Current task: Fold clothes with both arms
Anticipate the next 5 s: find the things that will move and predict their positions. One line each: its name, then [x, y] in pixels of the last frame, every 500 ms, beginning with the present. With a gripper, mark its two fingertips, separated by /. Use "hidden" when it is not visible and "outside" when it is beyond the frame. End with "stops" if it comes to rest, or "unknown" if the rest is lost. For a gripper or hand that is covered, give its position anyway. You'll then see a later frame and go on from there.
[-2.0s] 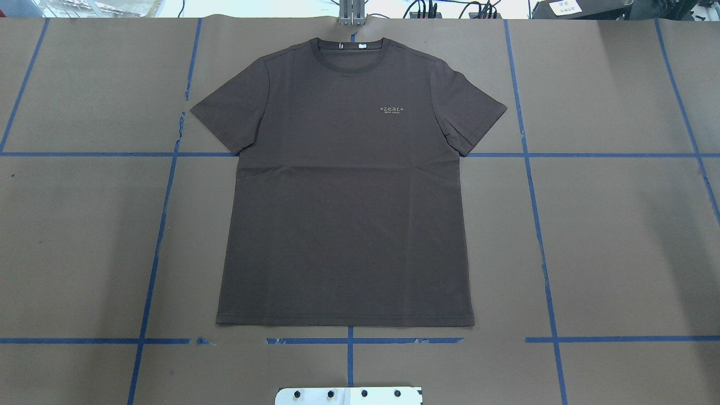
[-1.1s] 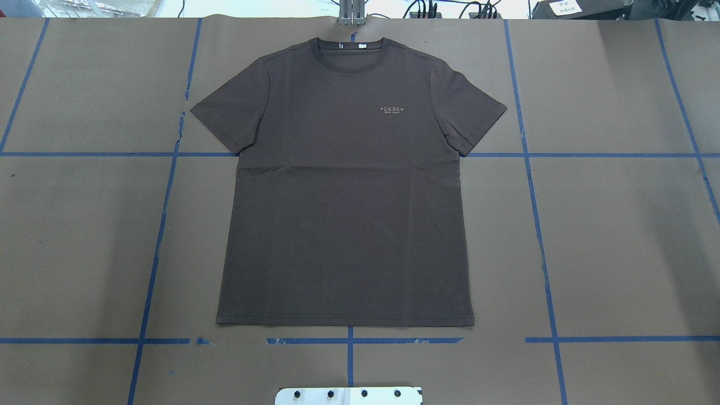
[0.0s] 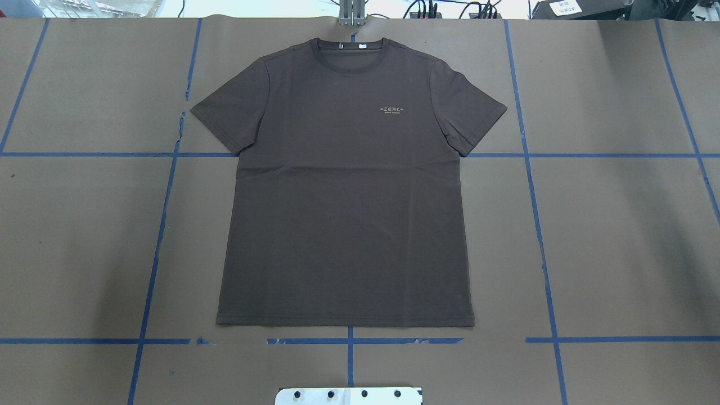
robot's right gripper: outside [570, 83]/[608, 82] [498, 85]/[530, 87] [495, 104]/[522, 105] [489, 108]/[515, 109] [490, 108]/[514, 108] [488, 108]/[511, 108] [489, 108]/[511, 108] [489, 109]/[510, 109] [492, 106]/[498, 106] [479, 96]/[480, 96]

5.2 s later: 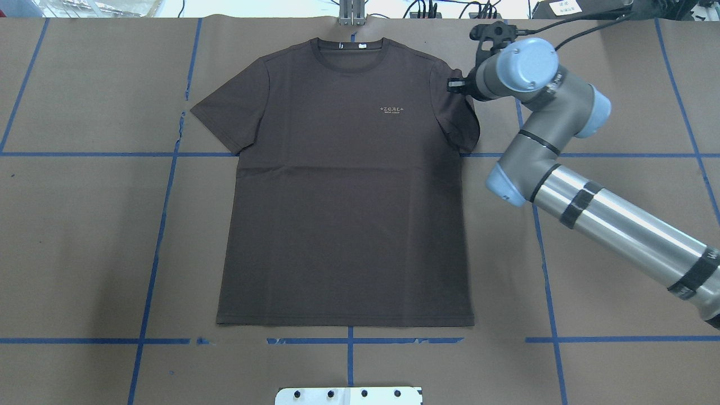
robot's left gripper: outside outside outside outside outside [26, 89]/[61, 91] [142, 95]/[160, 91] [176, 98]/[193, 95] [186, 107]/[203, 104] stops
robot's right gripper: [463, 90]/[463, 91] [420, 94]/[421, 94] [409, 101]/[417, 101] [398, 86]/[436, 85] [443, 74]/[483, 69] [476, 76]/[517, 70] [479, 77]/[520, 71] stops

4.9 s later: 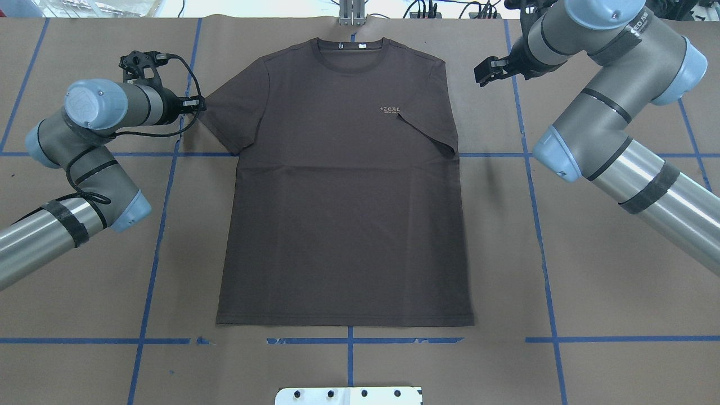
robot's left gripper: [189, 109]/[205, 106] [190, 108]/[206, 106] [191, 108]/[205, 106] [193, 108]/[204, 107] [194, 110]/[205, 108] [202, 109]/[204, 109] [223, 97]/[224, 96] [261, 97]/[262, 97] [281, 103]/[282, 103] [274, 106]/[293, 103] [251, 121]/[289, 117]
robot's right gripper: [482, 82]/[523, 76] [483, 83]/[524, 76] [483, 83]/[524, 77] [483, 83]/[524, 77] [483, 83]/[524, 76] [484, 83]/[525, 76] [484, 83]/[526, 77] [484, 83]/[525, 77] [485, 83]/[526, 77] [484, 83]/[526, 77] [470, 109]/[512, 106]

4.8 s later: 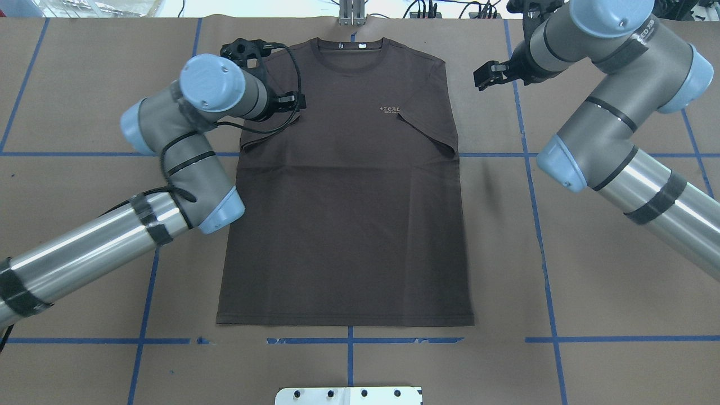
robot's left gripper: [262, 111]/[296, 107] [242, 144]/[282, 143] [244, 213]/[284, 215] [209, 282]/[248, 282] [207, 317]/[231, 314] [210, 319]/[233, 317] [213, 319]/[235, 317] [214, 319]/[234, 318] [217, 319]/[234, 317] [224, 318]/[224, 318] [226, 318]/[227, 318]
robot's right gripper: [481, 87]/[522, 82] [455, 153]/[497, 153] [461, 234]/[505, 238] [471, 274]/[516, 279] [471, 276]/[516, 281] [471, 275]/[516, 280] [470, 275]/[515, 280] [470, 275]/[515, 280] [470, 275]/[515, 280] [470, 275]/[515, 280] [462, 287]/[497, 296]

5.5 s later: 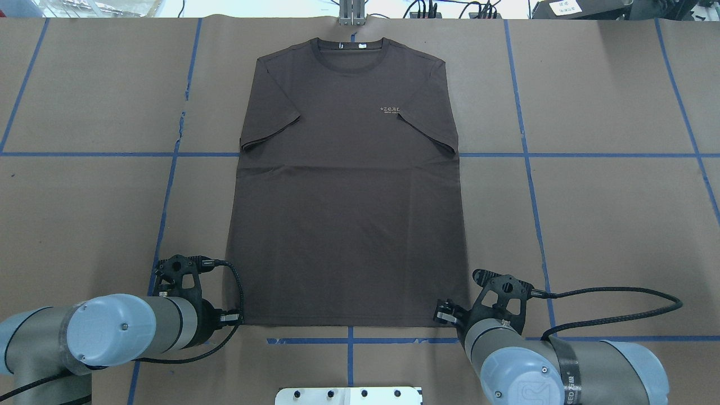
dark brown T-shirt: [348, 189] [348, 189] [348, 189] [348, 189] [348, 189] [348, 198] [349, 212] [352, 241] [353, 228] [352, 201] [352, 197]
robot's left gripper: [231, 317]/[232, 317] [233, 317]/[234, 317] [234, 317]/[235, 317] [235, 317]/[236, 317] [235, 317]/[236, 317] [235, 316]/[236, 316] [231, 329]/[232, 329] [199, 359]/[201, 359] [198, 284]/[199, 284] [209, 205]/[210, 205] [220, 162]/[221, 162]
robot's right gripper: [448, 303]/[480, 313] [451, 307]/[478, 315] [452, 310]/[476, 317] [453, 311]/[477, 317] [454, 311]/[476, 318] [464, 312]/[465, 312] [471, 315]/[472, 316] [520, 349]/[522, 349] [504, 277]/[506, 278] [496, 199]/[497, 199] [470, 156]/[471, 157]

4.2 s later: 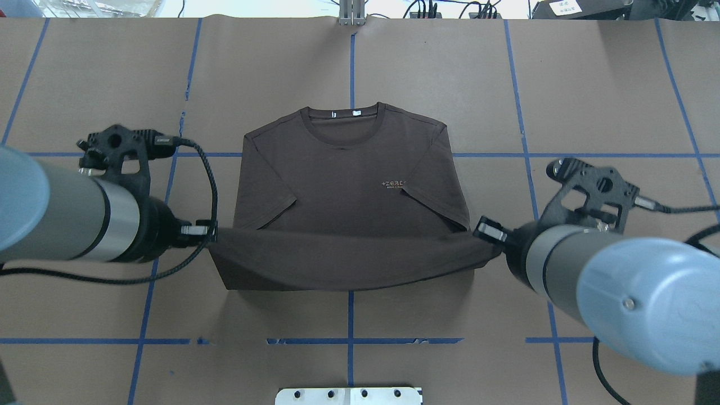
dark brown T-shirt: [352, 204] [352, 199] [351, 195] [351, 191] [351, 190] [351, 189] [351, 189] [351, 189] [351, 189] [349, 189] [330, 183]
robot's left gripper: [202, 236]/[203, 236] [216, 182]/[217, 182] [226, 149]/[226, 149] [244, 135]/[245, 135] [246, 133]/[247, 133] [242, 134]/[251, 134] [223, 148]/[259, 149] [214, 213]/[254, 215] [232, 253]/[262, 253] [244, 255]/[245, 255] [206, 208]/[207, 208]
robot's right gripper: [502, 236]/[503, 236] [480, 174]/[482, 175] [463, 146]/[464, 147] [453, 132]/[454, 133] [456, 133]/[457, 134] [457, 139]/[459, 140] [438, 137]/[468, 143] [439, 145]/[480, 148] stops

